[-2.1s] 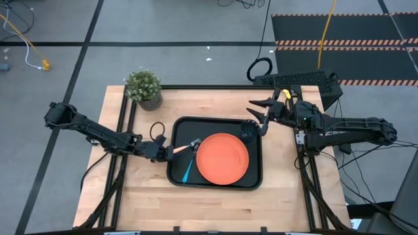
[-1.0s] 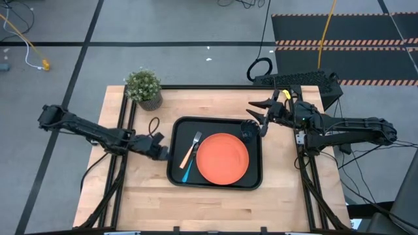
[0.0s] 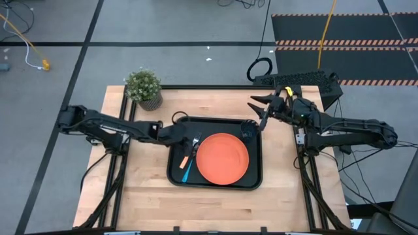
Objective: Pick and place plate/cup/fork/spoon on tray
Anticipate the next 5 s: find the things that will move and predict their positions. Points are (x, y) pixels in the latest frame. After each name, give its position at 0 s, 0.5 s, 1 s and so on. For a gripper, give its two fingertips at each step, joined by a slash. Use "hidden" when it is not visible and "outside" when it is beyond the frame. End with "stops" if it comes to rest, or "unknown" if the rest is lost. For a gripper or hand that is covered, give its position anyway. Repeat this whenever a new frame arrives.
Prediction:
robot's left gripper: (192, 142)/(193, 143) (182, 140)/(183, 140) (184, 146)/(189, 149) (183, 150)/(189, 154) (185, 152)/(189, 155) (187, 153)/(190, 156) (183, 152)/(186, 155) (182, 155)/(184, 156) (184, 156)/(184, 156) (182, 153)/(186, 156) (184, 149)/(189, 153)

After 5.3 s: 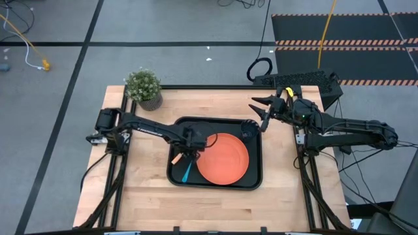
fork with orange handle: (186, 148) (186, 148) (186, 148) (185, 149) (184, 150) (182, 150) (179, 151) stops

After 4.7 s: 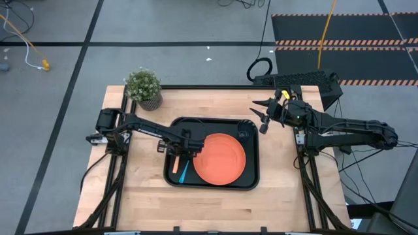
spoon with blue handle: (187, 163) (187, 163) (187, 163) (187, 163) (187, 163) (187, 162) (188, 158) stops
robot's left gripper: (175, 152)/(180, 153) (185, 148)/(190, 149) (186, 160)/(190, 162) (187, 162)/(191, 164) (185, 160)/(189, 162) (187, 161)/(188, 161) (188, 154)/(189, 155) (189, 151)/(190, 151) (188, 153)/(190, 153) (187, 153)/(191, 154) (186, 149)/(191, 151)

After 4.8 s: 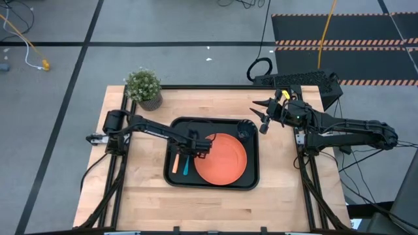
robot's left gripper: (185, 152)/(191, 153) (185, 140)/(191, 142) (187, 109)/(191, 114) (175, 111)/(179, 117) (159, 113)/(163, 117) (169, 106)/(173, 110) (177, 106)/(180, 110) (175, 114)/(177, 119) (173, 116)/(175, 121) stops
robot's right gripper: (250, 108)/(253, 102) (250, 107)/(253, 101) (246, 102)/(249, 96) (249, 110)/(252, 105) (262, 134)/(266, 130) (266, 135)/(270, 131) stops

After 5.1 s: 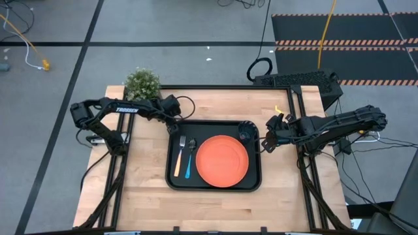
robot's left gripper: (173, 119)/(175, 124) (173, 115)/(176, 120) (171, 103)/(174, 107) (168, 105)/(172, 110) (168, 105)/(172, 110) (168, 106)/(171, 111) (167, 108)/(170, 113) (169, 109)/(172, 114) (169, 112)/(172, 117) (152, 129)/(155, 134) (150, 152)/(152, 157)
robot's right gripper: (268, 133)/(272, 129) (268, 134)/(272, 130) (270, 137)/(274, 133) (274, 156)/(277, 152) (273, 154)/(277, 151) (273, 153)/(273, 153) (268, 156)/(268, 156) (258, 154)/(258, 154) (259, 155)/(259, 155) (270, 152)/(270, 152) (274, 150)/(274, 150)

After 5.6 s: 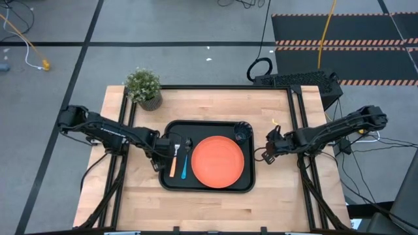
fork with orange handle: (175, 157) (180, 157) (184, 157) stops
spoon with blue handle: (186, 158) (191, 159) (195, 159) stops
black tray: (208, 157) (212, 157) (216, 157) stops
orange plate: (217, 162) (223, 162) stops
robot's left gripper: (157, 157)/(159, 162) (162, 157)/(163, 162) (161, 156)/(163, 161) (159, 154)/(161, 159) (159, 135)/(162, 140) (163, 122)/(164, 129) (158, 129)/(158, 136) (164, 133)/(164, 135) (166, 134)/(166, 135) (166, 133)/(166, 133) (166, 138)/(166, 138)
robot's right gripper: (269, 150)/(269, 150) (269, 150)/(269, 150) (267, 150)/(267, 150) (267, 149)/(267, 149) (271, 143)/(271, 143) (262, 142)/(262, 142) (265, 146)/(265, 146) (264, 147)/(264, 147) (261, 148)/(261, 148) stops

